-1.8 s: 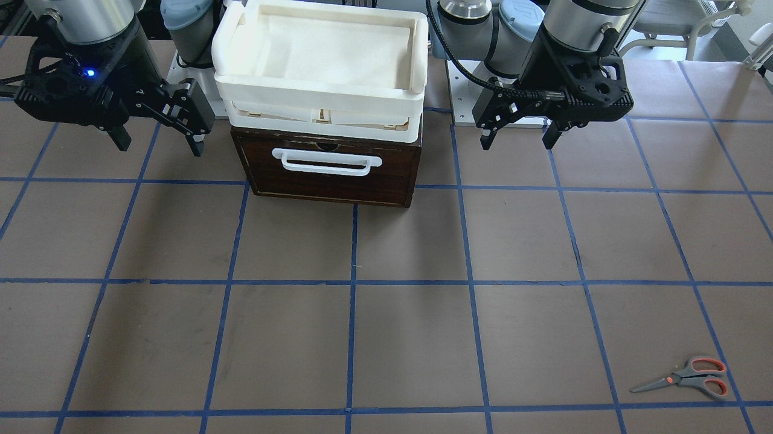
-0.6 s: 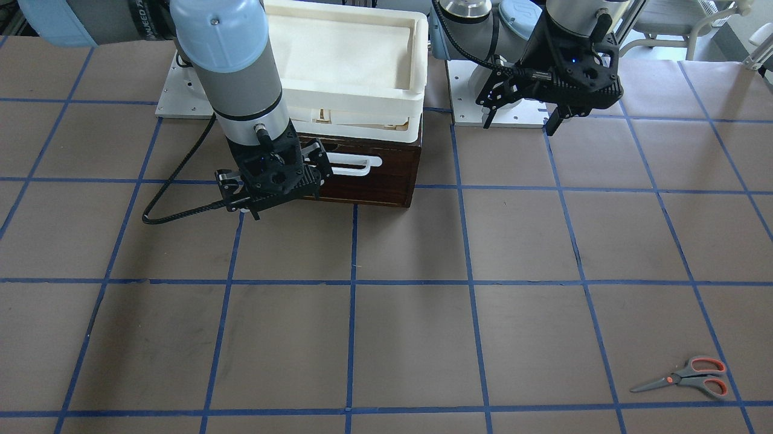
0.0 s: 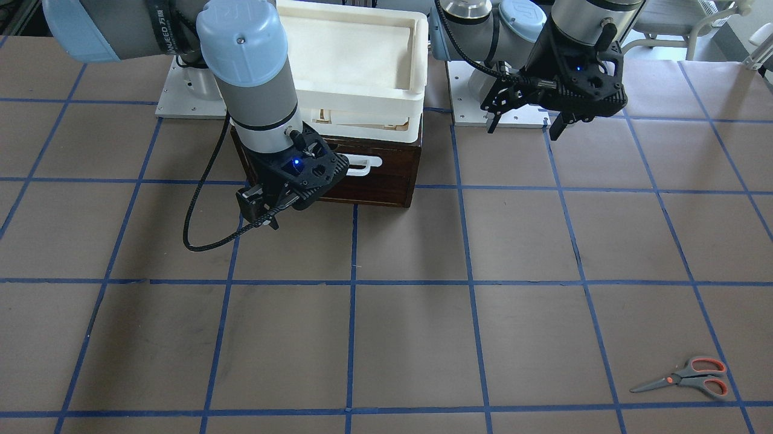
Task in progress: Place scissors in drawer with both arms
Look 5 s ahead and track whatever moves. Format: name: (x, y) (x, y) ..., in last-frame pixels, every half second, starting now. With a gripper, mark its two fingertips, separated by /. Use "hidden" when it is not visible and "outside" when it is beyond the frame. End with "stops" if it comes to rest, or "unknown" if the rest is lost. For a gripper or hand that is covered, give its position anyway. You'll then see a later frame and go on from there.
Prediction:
robot's left gripper: (549, 137)/(491, 131) (602, 166)/(549, 158) (658, 206)/(612, 187) (718, 273)/(671, 244) (745, 331)/(700, 292) (711, 370)/(676, 327) (709, 398)/(678, 353) (695, 398)/(669, 354) (692, 394)/(669, 352) (687, 390)/(670, 358) (684, 383)/(676, 367)
robot's right gripper: (317, 191)/(275, 225) (320, 165)/(294, 206) (314, 163)/(304, 206) (314, 161)/(307, 205) (327, 167)/(321, 211) (332, 171)/(326, 214) (331, 171)/(325, 214) (332, 172)/(326, 215) (331, 172)/(325, 216) (328, 161)/(321, 205) (327, 157)/(320, 201)

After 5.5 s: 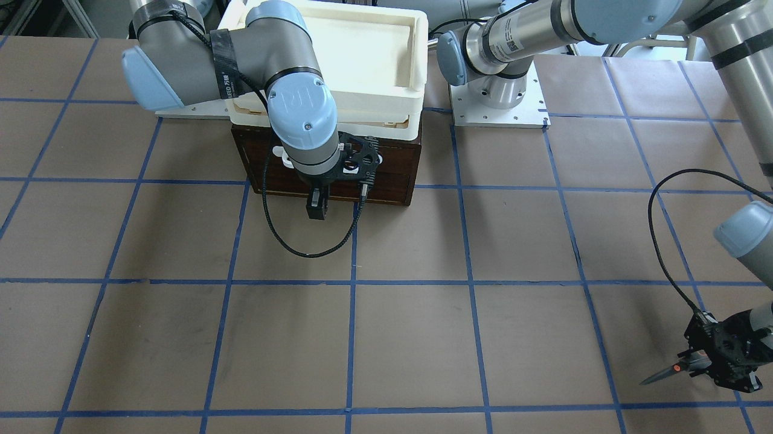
orange-handled scissors: (693, 364) (676, 344) (651, 322) (626, 301) (601, 281) (601, 277) (595, 269) (584, 255) (579, 245) (574, 235) (565, 215)
wooden drawer with white handle: (327, 142) (327, 142) (327, 144) (327, 146) (327, 149) (327, 152) (327, 157) (326, 164) (326, 167) (326, 171) (326, 174)
robot's left gripper: (691, 373)/(681, 357) (677, 351)/(664, 335) (641, 341)/(629, 325) (611, 314)/(602, 297) (602, 291)/(593, 273) (600, 286)/(592, 268) (599, 283)/(591, 265) (586, 266)/(577, 248) (584, 258)/(575, 240) (579, 252)/(571, 234) (567, 230)/(560, 212)
robot's right gripper: (329, 165)/(322, 208) (329, 168)/(323, 211) (330, 173)/(324, 215) (332, 179)/(326, 222) (331, 188)/(326, 230) (327, 197)/(321, 240) (329, 208)/(324, 252) (331, 217)/(326, 262) (330, 220)/(325, 265) (331, 225)/(326, 271) (330, 229)/(325, 276)

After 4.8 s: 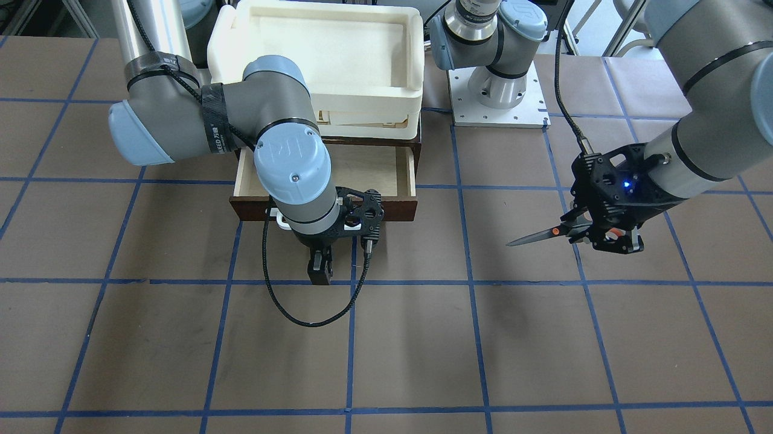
orange-handled scissors: (571, 229) (558, 198) (545, 167) (543, 165) (541, 162) (536, 160) (515, 156) (468, 147) (427, 147) (386, 146) (350, 149)
wooden drawer with white handle: (326, 172) (326, 176) (326, 180) (326, 185) (326, 189) stops
robot's left gripper: (572, 240)/(565, 221) (558, 211)/(551, 193) (545, 178)/(539, 160) (543, 172)/(537, 154) (542, 171)/(536, 152) (538, 170)/(532, 152) (516, 165)/(510, 147) (469, 157)/(465, 139) (416, 152)/(413, 134) (369, 154)/(366, 136) (349, 155)/(347, 137)
robot's right gripper: (331, 227)/(326, 273) (330, 231)/(324, 278) (329, 235)/(324, 283) (330, 245)/(325, 292) (331, 252)/(326, 300) (329, 254)/(323, 302) (311, 244)/(301, 295) (248, 193)/(220, 246) (219, 174)/(178, 225) (205, 175)/(160, 225) (204, 175)/(160, 225)

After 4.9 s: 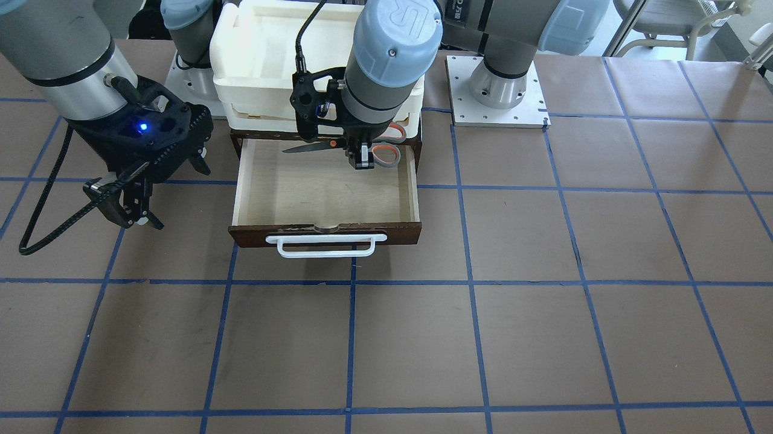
orange-handled scissors: (351, 146) (345, 162) (339, 172) (336, 169) (335, 181) stops
robot's left gripper: (350, 153)/(348, 135) (344, 170)/(342, 153) (333, 177)/(332, 161) (329, 172)/(328, 156) (328, 174)/(325, 151) (328, 183)/(323, 137) (330, 179)/(324, 130) (379, 192)/(361, 141) (492, 205)/(446, 162) (580, 184)/(513, 174) (578, 144)/(517, 145)
robot's right gripper: (204, 175)/(160, 225) (205, 175)/(161, 225) (205, 175)/(161, 225) (205, 176)/(161, 225) (204, 176)/(154, 222) (197, 179)/(133, 211) (187, 182)/(116, 203) (182, 183)/(109, 194) (183, 183)/(111, 188) (190, 181)/(120, 186) (191, 181)/(121, 186)

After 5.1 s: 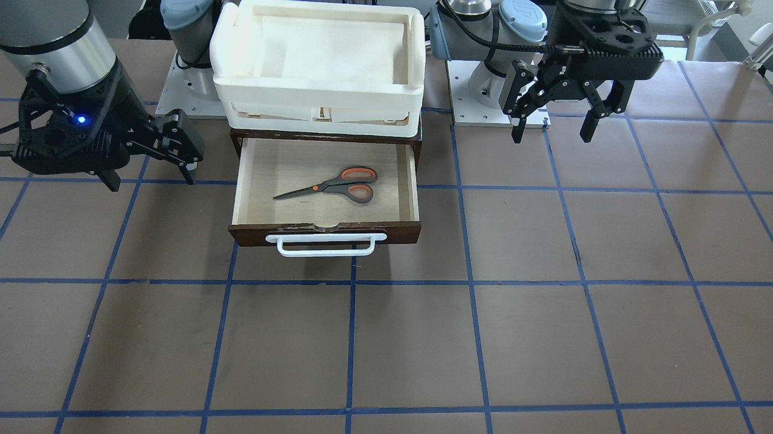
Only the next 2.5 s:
robot's left gripper: (579, 142)/(518, 143) (578, 125)/(516, 126) (574, 124)/(513, 124) stops

